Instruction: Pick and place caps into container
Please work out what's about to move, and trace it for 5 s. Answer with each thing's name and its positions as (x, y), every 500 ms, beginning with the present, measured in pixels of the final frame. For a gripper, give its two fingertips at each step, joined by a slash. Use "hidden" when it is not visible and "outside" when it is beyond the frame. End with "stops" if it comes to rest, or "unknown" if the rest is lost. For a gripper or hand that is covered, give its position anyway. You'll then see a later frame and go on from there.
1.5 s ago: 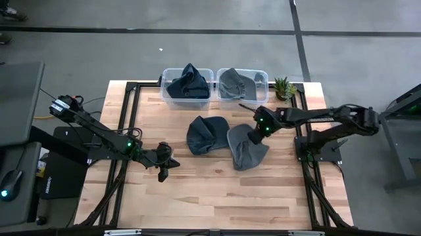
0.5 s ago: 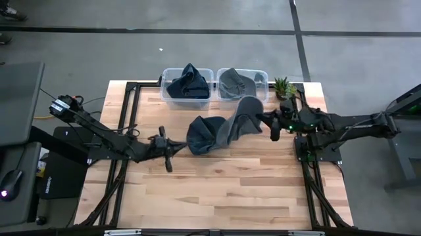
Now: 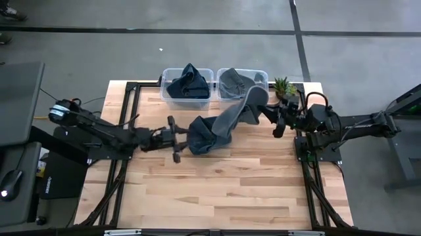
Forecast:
gray cap: (241, 112) (242, 109) (242, 107) (242, 107) (239, 114) (233, 122) (224, 131) (226, 127) (226, 117) (228, 115) (228, 112)
robot's left gripper: (195, 131)/(197, 140) (222, 121)/(224, 131) (227, 114)/(231, 123) (228, 114)/(228, 115) (228, 118)/(228, 118) (226, 120)/(226, 120) (227, 127)/(227, 127) (226, 120)/(226, 120) (224, 108)/(224, 109) stops
robot's right gripper: (258, 106)/(258, 105) (259, 103)/(259, 103) (259, 103)/(259, 102) (259, 103)/(259, 103) (258, 105)/(259, 103) (265, 101)/(266, 97) (260, 115)/(261, 110) (250, 132)/(252, 125) (243, 138)/(245, 127) (242, 128)/(247, 117) (240, 122)/(244, 113)

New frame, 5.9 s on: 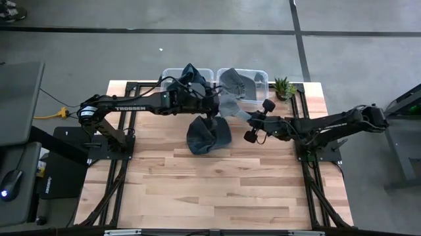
gray cap: (228, 106) (236, 92) (243, 80) (243, 74) (243, 68) (243, 69) (242, 73) (242, 77) (242, 81) (242, 84) (243, 85)
robot's left gripper: (226, 104)/(226, 108) (215, 85)/(217, 93) (213, 85)/(215, 93) (208, 89)/(209, 96) (206, 92)/(207, 99) (207, 107)/(206, 113) (209, 105)/(208, 112) (213, 108)/(211, 114) stops
robot's right gripper: (243, 113)/(243, 113) (248, 107)/(249, 107) (257, 91)/(257, 91) (255, 85)/(255, 85) (260, 79)/(260, 79) (257, 83)/(257, 83) (260, 85)/(260, 84) (259, 87)/(259, 86) (257, 89)/(257, 89) (256, 92)/(256, 91) (259, 92)/(260, 88)

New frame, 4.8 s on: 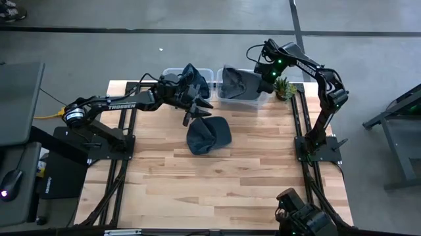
robot's left gripper: (212, 108)/(211, 114) (212, 108)/(211, 114) (212, 108)/(211, 114) (212, 108)/(211, 114) (212, 108)/(211, 115) (209, 110)/(209, 116) (200, 119)/(201, 125) (193, 131)/(194, 136) (189, 132)/(191, 138) stops
robot's right gripper: (257, 92)/(258, 89) (259, 84)/(261, 80) (255, 73)/(256, 73) (249, 72)/(249, 72) (248, 79)/(248, 79) (246, 70)/(246, 70) (242, 86)/(242, 86) (236, 114)/(236, 114) (235, 137)/(235, 137) (228, 147)/(226, 139) (226, 147)/(224, 137)

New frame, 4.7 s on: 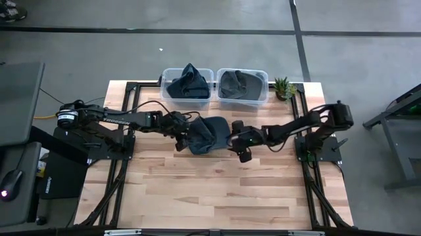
dark blue cap: (208, 135) (207, 135) (207, 136) (204, 136) (203, 136) (202, 135) (206, 145) (211, 159) (215, 171) (215, 173) (212, 171)
robot's left gripper: (189, 132)/(191, 138) (189, 132)/(191, 138) (183, 133)/(185, 138) (174, 124)/(177, 130) (173, 125)/(176, 131) (175, 125)/(177, 131) (174, 120)/(176, 126) (181, 121)/(183, 128) (193, 134)/(191, 140) (196, 141)/(195, 144) (200, 142)/(200, 143)
robot's right gripper: (227, 149)/(225, 138) (226, 145)/(224, 136) (224, 143)/(224, 142) (222, 142)/(222, 142) (221, 143)/(220, 143) (219, 143)/(219, 142) (222, 141)/(222, 141) (234, 148)/(234, 148) (240, 163)/(240, 163) (239, 163)/(239, 163) (235, 163)/(235, 162)

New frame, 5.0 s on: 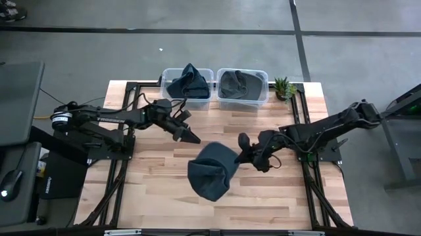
dark blue cap: (212, 171) (210, 167) (205, 164) (205, 159) (205, 157) (208, 152) (213, 142) (216, 118) (214, 99) (209, 87) (207, 82)
robot's left gripper: (200, 142)/(200, 143) (198, 143)/(198, 144) (197, 143)/(198, 144) (198, 145)/(199, 146) (199, 145)/(199, 145) (200, 143)/(200, 143) (206, 131)/(206, 131) (208, 109)/(208, 109) (204, 91)/(204, 91) (200, 82)/(200, 82) (198, 81)/(198, 81)
robot's right gripper: (235, 163)/(235, 162) (233, 159)/(233, 159) (228, 156)/(228, 156) (226, 151)/(226, 151) (227, 151)/(226, 151) (227, 150)/(224, 143) (233, 136)/(233, 124) (239, 129)/(242, 118) (236, 124)/(239, 113) (227, 114)/(232, 104) (219, 108)/(226, 95)

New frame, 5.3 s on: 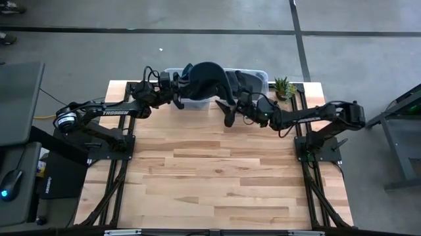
dark blue cap: (208, 83) (207, 83) (205, 80) (203, 76) (208, 82) (213, 86) (208, 81) (198, 77) (196, 75) (195, 73) (194, 72)
robot's left gripper: (199, 82)/(199, 82) (199, 82)/(199, 82) (197, 79)/(197, 79) (197, 78)/(198, 82) (182, 63)/(188, 72) (163, 62)/(172, 69) (157, 67)/(165, 74) (159, 72)/(166, 79) (170, 78)/(176, 86) (175, 81)/(180, 89) (178, 80)/(183, 88)
robot's right gripper: (216, 100)/(224, 89) (218, 95)/(226, 84) (221, 90)/(222, 90) (217, 84)/(217, 84) (222, 79)/(222, 79) (222, 78)/(222, 78) (207, 70)/(207, 70) (196, 63)/(196, 63) (197, 59)/(197, 58) stops

